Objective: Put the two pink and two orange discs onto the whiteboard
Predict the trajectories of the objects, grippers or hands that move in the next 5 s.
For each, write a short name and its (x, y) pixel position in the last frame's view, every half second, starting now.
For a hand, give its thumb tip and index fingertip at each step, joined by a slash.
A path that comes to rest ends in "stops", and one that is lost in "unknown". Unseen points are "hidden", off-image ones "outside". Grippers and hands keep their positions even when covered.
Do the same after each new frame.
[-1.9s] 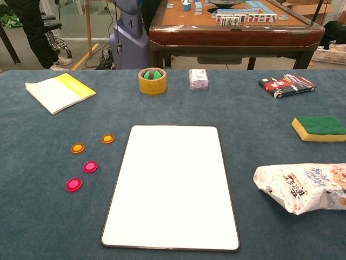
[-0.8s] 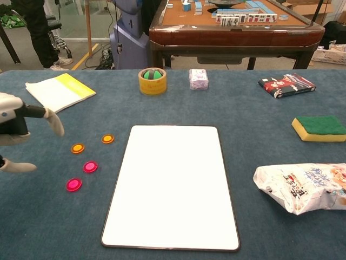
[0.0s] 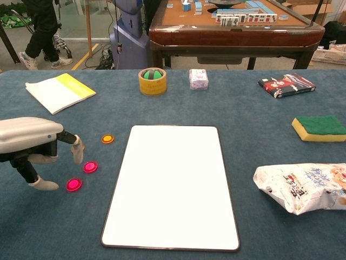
pink disc: (74, 184) (74, 184) (74, 184) (74, 184) (74, 184) (74, 184) (74, 184) (80, 182) (107, 186) (129, 194) (132, 200)
white robot hand: (58, 187)/(78, 163) (63, 190)/(83, 167) (66, 193)/(83, 173) (69, 192)/(83, 174) (69, 193)/(82, 176) (69, 193)/(80, 177) (70, 192)/(81, 178) (75, 190)/(87, 176) (102, 194)/(114, 180) (121, 195)/(138, 177) (113, 181)/(134, 161)

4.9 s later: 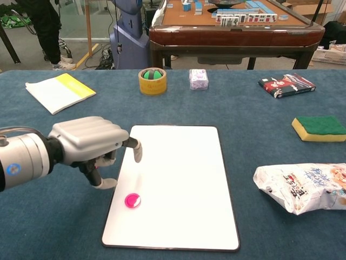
pink disc: (90, 167) (90, 167) (90, 167) (90, 167) (90, 167) (97, 167) (118, 168) (135, 172) (142, 175) stops
white robot hand: (116, 183)/(138, 161) (101, 174)/(117, 158) (90, 171)/(103, 157) (86, 173)/(100, 159) (85, 174)/(97, 161) (92, 174)/(102, 161) (113, 175)/(123, 162) (129, 180)/(141, 166) (116, 165)/(135, 141) (93, 157)/(108, 139) (75, 151)/(86, 138)

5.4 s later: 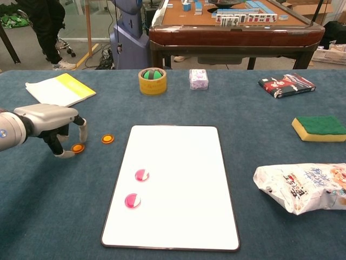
orange disc: (78, 148) (77, 148) (78, 149) (101, 137) (129, 121) (159, 125) (177, 129) (178, 142) stops
white robot hand: (74, 154)/(83, 141) (73, 155)/(81, 143) (74, 156)/(82, 144) (97, 143)/(104, 131) (126, 127)/(132, 115) (156, 132)/(162, 120) (172, 134)/(181, 121) (152, 132)/(165, 114) (111, 131)/(122, 116) (101, 139)/(112, 125) (103, 145)/(112, 132)

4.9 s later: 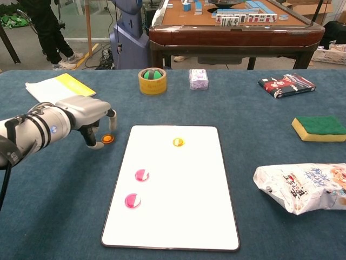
orange disc: (108, 139) (108, 139) (107, 139) (108, 138) (116, 135) (156, 130) (186, 138) (189, 155) stops
white robot hand: (103, 145)/(112, 132) (102, 144)/(110, 133) (104, 145)/(111, 134) (107, 145)/(112, 134) (115, 141)/(119, 130) (154, 138)/(160, 125) (184, 142)/(192, 127) (181, 141)/(196, 118) (141, 126)/(158, 102) (55, 108)/(73, 79) outside

